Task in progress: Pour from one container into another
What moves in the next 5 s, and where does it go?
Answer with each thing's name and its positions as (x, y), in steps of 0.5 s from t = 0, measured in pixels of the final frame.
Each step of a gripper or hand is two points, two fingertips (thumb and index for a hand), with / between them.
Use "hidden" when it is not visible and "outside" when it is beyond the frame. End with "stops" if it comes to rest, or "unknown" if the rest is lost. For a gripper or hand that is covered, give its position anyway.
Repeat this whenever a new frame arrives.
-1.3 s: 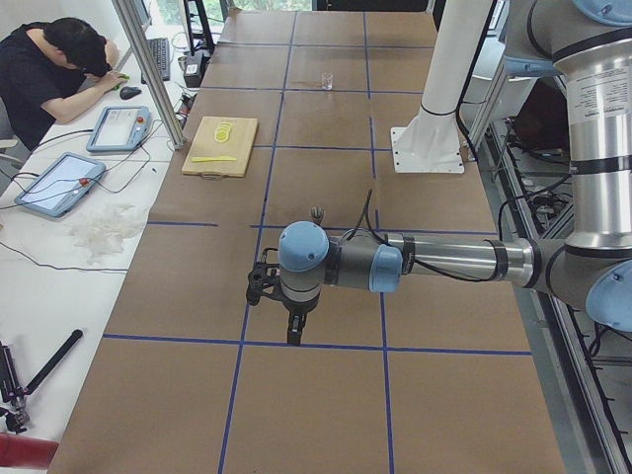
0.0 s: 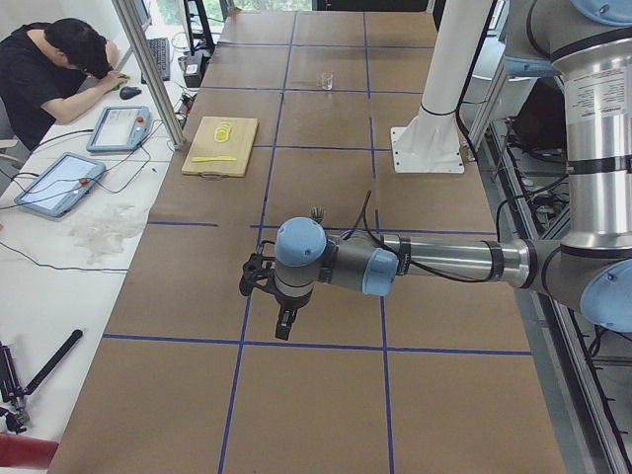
robot's left gripper: (282, 332)/(293, 298) (272, 329)/(286, 296) (254, 310)/(273, 279) (242, 295)/(266, 269) (240, 272)/(268, 250) (254, 235)/(276, 213) (272, 212)/(289, 189) (284, 206)/(299, 184) (300, 216)/(310, 195) (310, 222)/(318, 201) (312, 224)/(320, 203)
robot's right gripper: (329, 14)/(328, 6) (322, 11)/(320, 4) stops

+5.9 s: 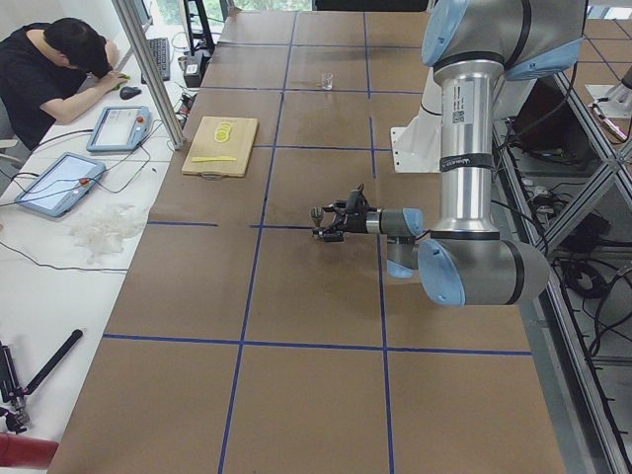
steel jigger: (317, 223) (317, 223) (317, 223) (317, 223) (317, 223) (317, 223) (317, 223) (317, 222) (315, 220) (313, 217) (309, 206)
robot's left gripper: (313, 231)/(321, 211) (313, 233)/(321, 213) (315, 233)/(323, 214) (315, 232)/(324, 214) (315, 234)/(324, 214) (313, 234)/(321, 216) (311, 232)/(317, 219) (311, 231)/(317, 219) (312, 226)/(314, 222) (310, 222)/(312, 218) (303, 212)/(306, 209)

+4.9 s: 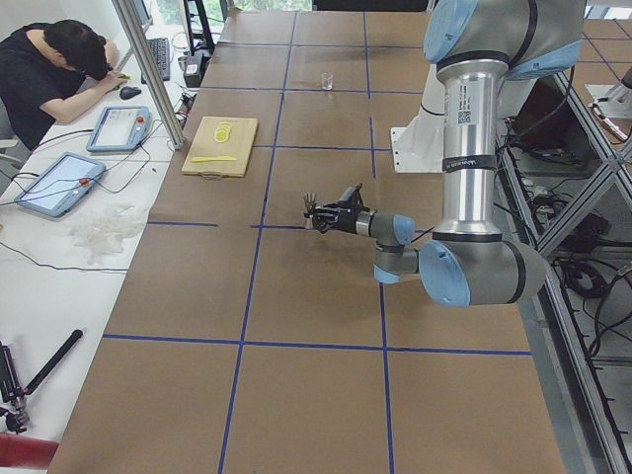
steel jigger: (310, 210) (308, 191) (305, 169) (303, 145) (308, 134) (313, 123) (317, 113) stops
robot's left gripper: (305, 215)/(308, 211) (298, 202)/(303, 200) (302, 176)/(308, 176) (294, 154)/(299, 155) (291, 140)/(297, 141) (307, 128)/(312, 127) stops
robot's right gripper: (317, 8)/(315, 1) (317, 8)/(315, 1) (317, 8)/(315, 1) (317, 8)/(315, 1) (317, 8)/(315, 1) (317, 7)/(315, 1) (316, 7)/(314, 0) (313, 5)/outside (308, 12)/(310, 8) (311, 33)/(314, 28) (316, 57)/(319, 49)

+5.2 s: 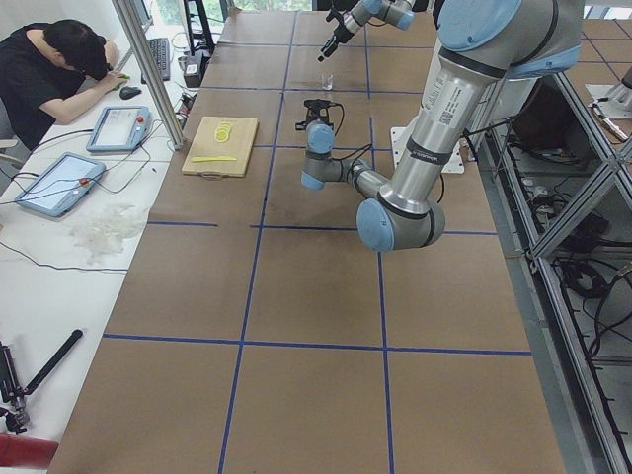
robot's right gripper: (319, 61)/(322, 54) (322, 71)/(325, 61) (324, 75)/(326, 65) (324, 80)/(326, 69) (324, 84)/(326, 73) (324, 89)/(325, 78) (323, 89)/(325, 79) (322, 88)/(323, 82) (322, 88)/(323, 82) (319, 84)/(319, 77) (314, 82)/(313, 75)

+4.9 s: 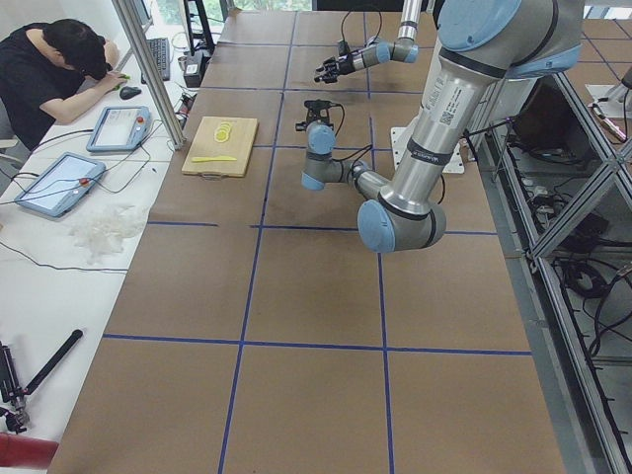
steel jigger: (316, 114) (316, 114) (315, 114) (315, 114) (307, 111) stops
small clear glass beaker: (320, 75) (310, 76) (299, 77) (289, 78) (290, 81) (293, 83) (297, 84) stops
robot's right gripper: (315, 81)/(314, 74) (308, 85)/(307, 78) (295, 85)/(294, 78) (283, 86)/(282, 77) (284, 88)/(283, 80) (290, 94)/(288, 85) (296, 96)/(294, 86) (296, 94)/(294, 83) (297, 92)/(294, 80) (295, 93)/(293, 81) (293, 96)/(290, 83)

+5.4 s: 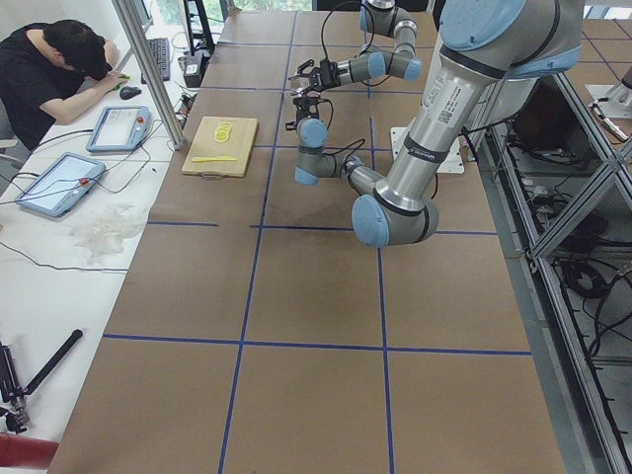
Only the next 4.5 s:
hand on the right: (122, 75)/(129, 79) (122, 75)/(129, 79) (122, 74)/(129, 79) (122, 74)/(129, 79) (121, 73)/(129, 78) (104, 68)/(111, 71) (42, 49)/(47, 42) (17, 43)/(19, 34) (18, 46)/(16, 40) (18, 49)/(12, 46)

